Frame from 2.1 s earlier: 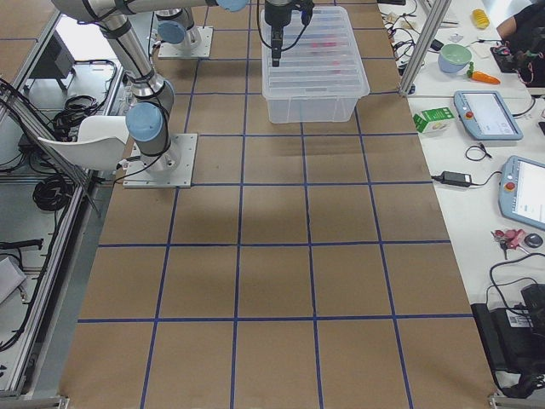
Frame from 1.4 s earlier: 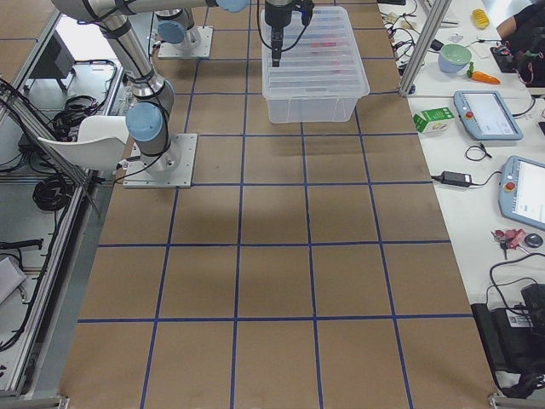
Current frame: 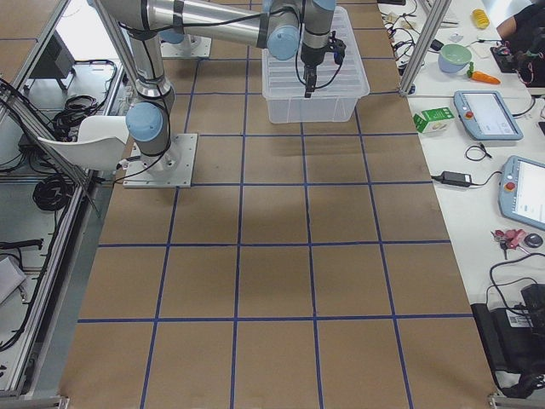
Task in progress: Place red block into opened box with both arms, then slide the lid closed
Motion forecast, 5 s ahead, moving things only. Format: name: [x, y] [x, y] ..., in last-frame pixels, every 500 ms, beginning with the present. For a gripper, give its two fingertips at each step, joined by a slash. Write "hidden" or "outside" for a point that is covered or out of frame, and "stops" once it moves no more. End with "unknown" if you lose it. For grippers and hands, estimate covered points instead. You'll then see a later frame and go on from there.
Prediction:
clear plastic box lid: [310, 49] [310, 49] [310, 49] [310, 52] [311, 58] [312, 64] [313, 69] [313, 74] [313, 77] stops
robot's right gripper: [307, 80]/[308, 97] [308, 89]/[309, 106] [308, 93]/[309, 110] [308, 97]/[309, 113] [309, 105]/[309, 121] [311, 112]/[309, 129] [311, 118]/[311, 136] [311, 125]/[311, 143] [311, 129]/[312, 147] [311, 132]/[311, 150] [311, 127]/[312, 145]

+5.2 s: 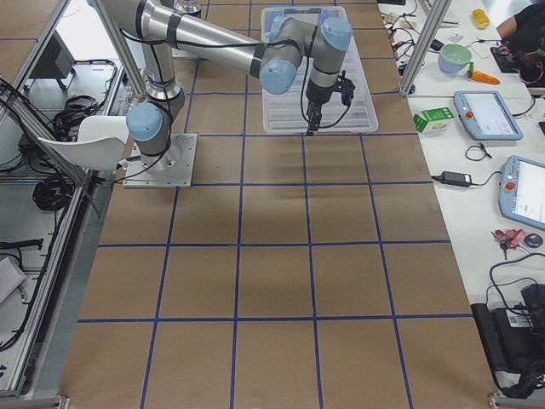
robot's left gripper: outside outside/[296, 5] [300, 10]/[295, 18] [299, 17]/[296, 22] [300, 12]/[298, 15] outside [301, 1]/[300, 5] [294, 19]/[294, 23] [290, 30]/[290, 34] [286, 40]/[285, 44] [284, 45]/[283, 48]
robot's right gripper: [309, 115]/[309, 134] [304, 103]/[304, 122] [302, 100]/[303, 119] [299, 97]/[300, 115] [295, 84]/[294, 104] [289, 79]/[288, 98] [288, 80]/[287, 99] [288, 81]/[287, 100] [280, 69]/[279, 87] stops

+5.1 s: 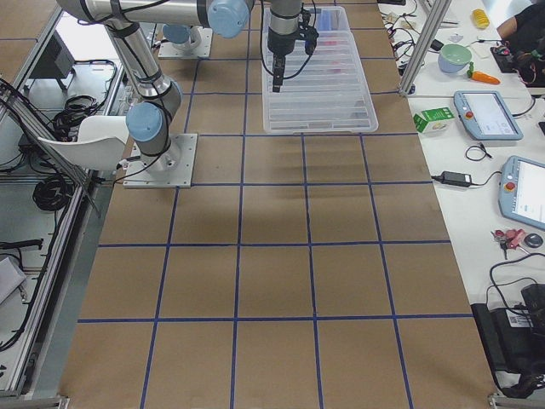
clear plastic box lid: [313, 79] [313, 79] [313, 79] [313, 79] [313, 79] [313, 79] [313, 79] [313, 78] [313, 75] [312, 66] [311, 58]
robot's left gripper: [283, 45]/[283, 49] [285, 44]/[284, 49] [288, 32]/[288, 42] [289, 6]/[289, 16] outside outside stops
robot's right gripper: [277, 73]/[276, 92] [281, 83]/[277, 102] [291, 95]/[288, 115] [299, 115]/[298, 134] [307, 130]/[307, 149] [311, 140]/[311, 160] [309, 141]/[310, 161] [307, 138]/[309, 157] [307, 131]/[309, 150] [306, 121]/[308, 139] [305, 110]/[306, 127]

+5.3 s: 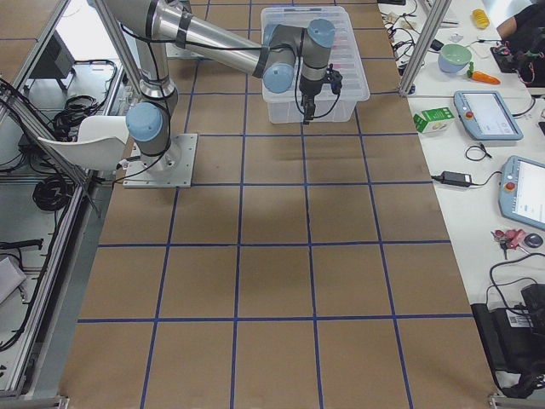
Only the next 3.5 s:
robot's right gripper: [304, 107]/[306, 124] [303, 104]/[305, 122] [303, 101]/[305, 119] [300, 91]/[301, 109] [278, 65]/[278, 83] [270, 58]/[270, 76] stops

